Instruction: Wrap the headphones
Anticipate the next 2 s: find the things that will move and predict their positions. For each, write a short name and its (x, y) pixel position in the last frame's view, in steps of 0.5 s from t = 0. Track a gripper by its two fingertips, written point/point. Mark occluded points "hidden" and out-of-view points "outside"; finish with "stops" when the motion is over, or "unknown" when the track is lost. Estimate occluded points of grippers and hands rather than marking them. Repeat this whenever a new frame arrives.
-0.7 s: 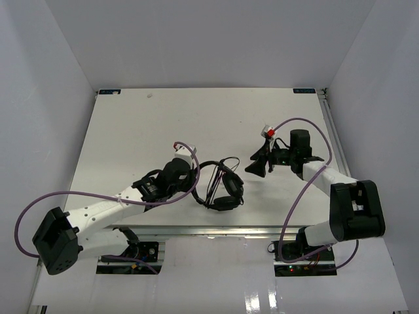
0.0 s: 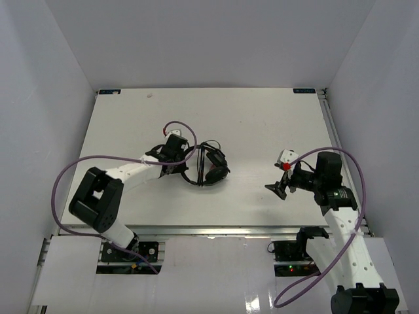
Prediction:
black headphones with cable: (206, 164) (210, 157) stops
robot's left gripper: (182, 168)/(183, 168) (181, 157)/(197, 154) (174, 143)/(193, 144) (166, 161)/(183, 168) (166, 167)/(182, 174)
robot's right gripper: (265, 185)/(274, 165) (269, 193)/(280, 172) (281, 168)/(300, 154) (295, 159)/(319, 153) (296, 159)/(321, 153)

